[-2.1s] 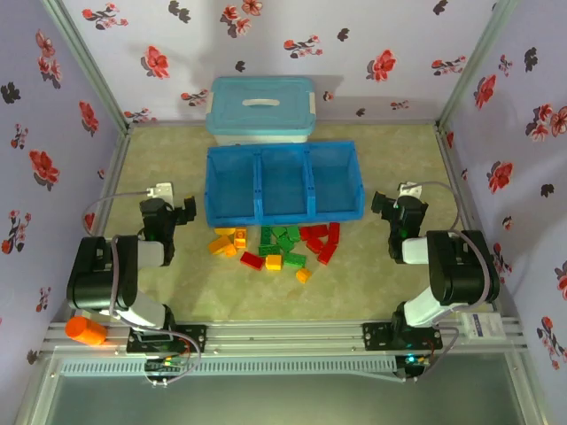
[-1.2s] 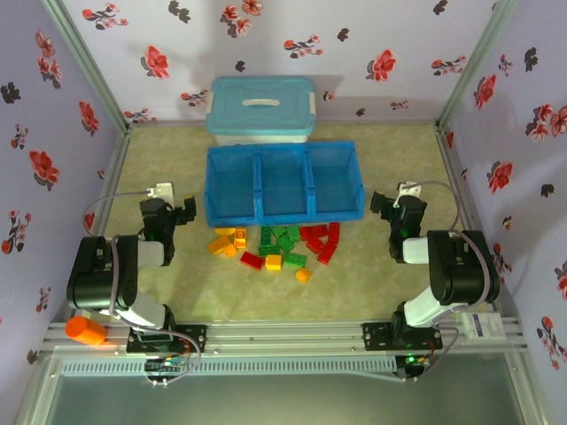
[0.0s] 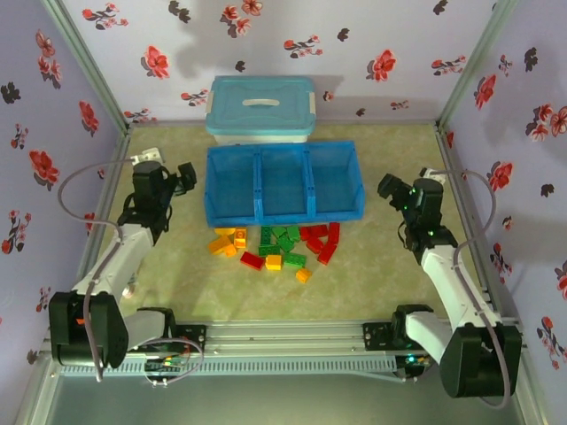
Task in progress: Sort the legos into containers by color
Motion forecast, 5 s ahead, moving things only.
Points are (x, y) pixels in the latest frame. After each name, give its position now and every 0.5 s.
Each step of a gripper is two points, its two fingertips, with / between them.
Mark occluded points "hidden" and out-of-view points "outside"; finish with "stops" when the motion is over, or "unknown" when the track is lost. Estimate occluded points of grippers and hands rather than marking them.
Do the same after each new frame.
yellow rounded lego: (240, 238) (240, 238) (240, 238) hidden hidden hidden hidden (236, 196) (232, 185) stops
robot's left gripper: (155, 176)/(186, 167) (215, 222)/(243, 222) (226, 242)/(250, 242) (234, 237)/(255, 237) (239, 236)/(251, 237) (241, 231)/(249, 232) (232, 190)/(241, 189) (223, 183)/(247, 182) (204, 215)/(229, 212) (191, 237)/(214, 229) (183, 241)/(206, 231)
robot's right gripper: (390, 179)/(417, 194) (366, 190)/(395, 202) (354, 199)/(380, 208) (354, 200)/(378, 208) (354, 200)/(376, 208) (355, 200)/(376, 208) (348, 205)/(369, 212) (333, 215)/(357, 218) (294, 238)/(316, 228) (253, 260)/(268, 242) (244, 269)/(255, 251)

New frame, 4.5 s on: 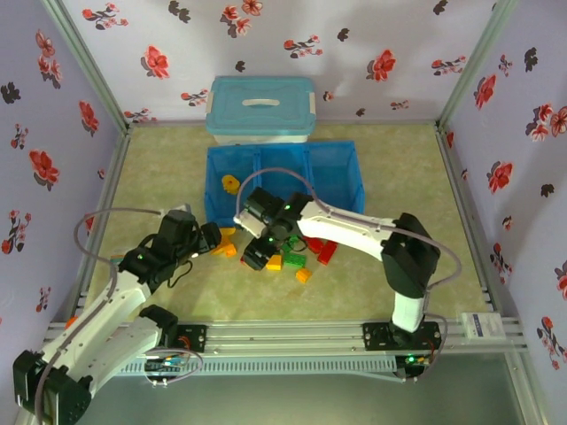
red rectangular lego: (252, 260) (252, 260) (252, 260) (252, 260) (252, 260) hidden (338, 196) (338, 192) hidden hidden hidden
robot's left gripper: (191, 238)/(214, 230) (182, 241)/(205, 231) (179, 242)/(202, 232) (179, 242)/(202, 232) (182, 237)/(204, 227) (200, 237)/(224, 232) (225, 241)/(250, 241) (249, 246)/(272, 248) (259, 247)/(283, 248) (261, 246)/(284, 248) (260, 250)/(284, 252)
robot's right gripper: (253, 262)/(267, 244) (244, 269)/(255, 251) (246, 268)/(255, 251) (247, 267)/(251, 258) (252, 245)/(257, 237) (327, 172)/(336, 170) (324, 176)/(353, 172) (322, 179)/(354, 175) (323, 192)/(354, 188) (324, 195)/(355, 191) (323, 195)/(355, 193)

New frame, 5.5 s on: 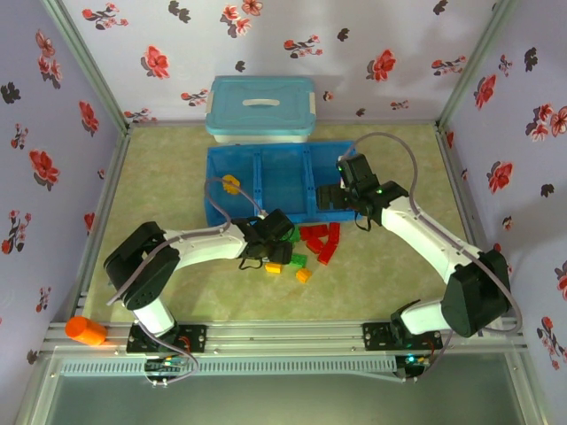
robot's left gripper: (262, 252)/(285, 254) (260, 250)/(282, 253) (252, 252)/(274, 255) (252, 249)/(271, 251) (270, 209)/(290, 212) (271, 189)/(292, 191) (262, 182)/(289, 186) (219, 222)/(245, 221) (208, 235)/(232, 231) stops
robot's right gripper: (324, 196)/(355, 193) (325, 197)/(356, 194) (325, 199)/(356, 196) (325, 199)/(356, 196) (330, 209)/(361, 208) (328, 216)/(359, 214) (321, 222)/(352, 217) (299, 252)/(322, 238) (286, 264)/(305, 247) (287, 268)/(301, 253) (290, 265)/(296, 258)

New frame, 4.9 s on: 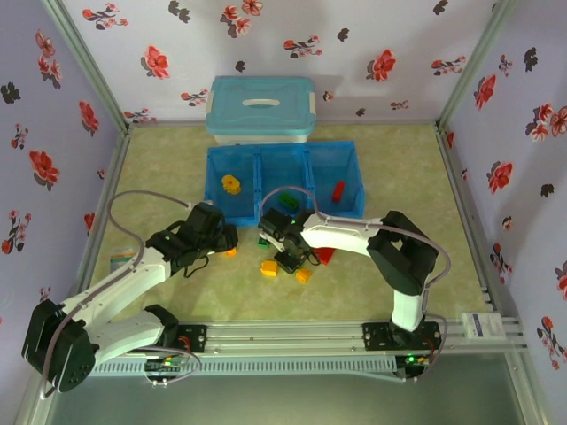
green rectangular lego: (291, 262) hidden hidden (293, 190) (293, 187) stops
robot's left gripper: (208, 238)/(230, 233) (214, 232)/(237, 229) (225, 238)/(247, 237) (221, 237)/(244, 236) (209, 240)/(233, 235) (212, 249)/(234, 244) (222, 248)/(240, 244) (228, 248)/(243, 246) (232, 248)/(242, 246) (233, 234)/(243, 232) (228, 194)/(237, 192)
robot's right gripper: (290, 265)/(297, 257) (284, 248)/(290, 241) (285, 202)/(292, 198) (276, 180)/(299, 170) (285, 187)/(311, 177) (290, 202)/(315, 194) (291, 203)/(316, 196) (293, 207)/(317, 200) (295, 209)/(319, 201) (298, 208)/(322, 201) (303, 212)/(328, 206)

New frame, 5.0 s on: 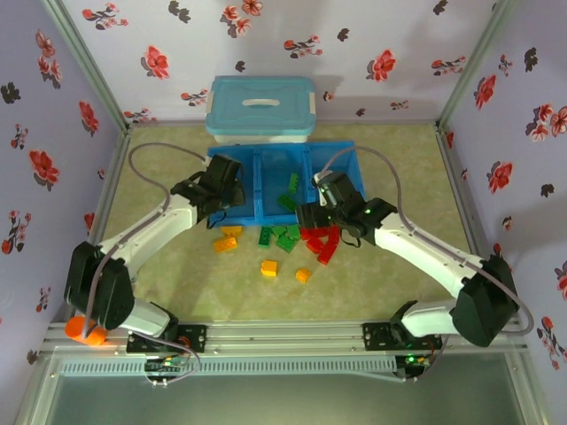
yellow rectangular lego: (225, 244) (225, 244) (225, 244) (226, 246) (232, 252) (242, 252) (243, 252) (243, 249) hidden (234, 200) hidden
robot's left gripper: (228, 194)/(237, 192) (220, 184)/(246, 179) (211, 227)/(236, 222) (217, 234)/(241, 229) (229, 243)/(253, 241) (233, 247)/(257, 247) (239, 247)/(256, 247) (240, 245)/(248, 245) (227, 193)/(234, 193) (220, 185)/(236, 183) (216, 193)/(237, 190)
robot's right gripper: (304, 212)/(328, 206) (306, 210)/(332, 204) (307, 213)/(333, 207) (308, 217)/(334, 211) (310, 219)/(336, 212) (310, 220)/(336, 214) (311, 220)/(336, 213) (311, 220)/(337, 214) (312, 222)/(337, 216) (314, 227)/(339, 222) (308, 231)/(332, 226)

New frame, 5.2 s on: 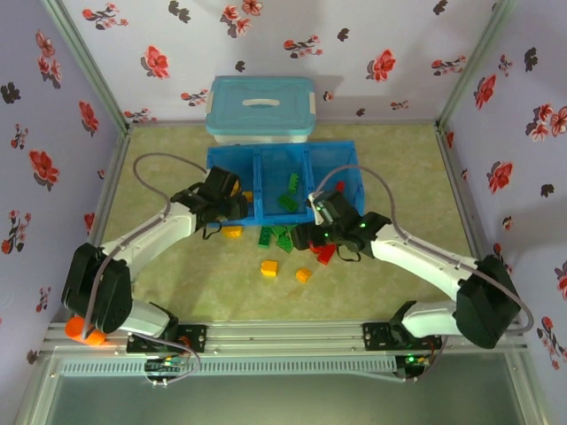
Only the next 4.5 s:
yellow curved lego: (231, 231) hidden hidden hidden hidden hidden (238, 207) hidden (243, 205) (243, 205)
robot's left gripper: (218, 208)/(240, 206) (216, 230)/(241, 227) (223, 231)/(248, 228) (226, 232)/(247, 230) (227, 232)/(246, 231) (226, 206)/(245, 204) (218, 199)/(245, 196) (207, 215)/(235, 212) (199, 225)/(226, 221) (190, 234)/(217, 227)
robot's right gripper: (297, 236)/(321, 228) (275, 245)/(298, 234) (275, 245)/(298, 234) (276, 244)/(298, 233) (276, 244)/(298, 233) (275, 244)/(298, 233) (274, 249)/(297, 237) (262, 278)/(283, 262) (263, 271)/(272, 264) (238, 241)/(247, 234)

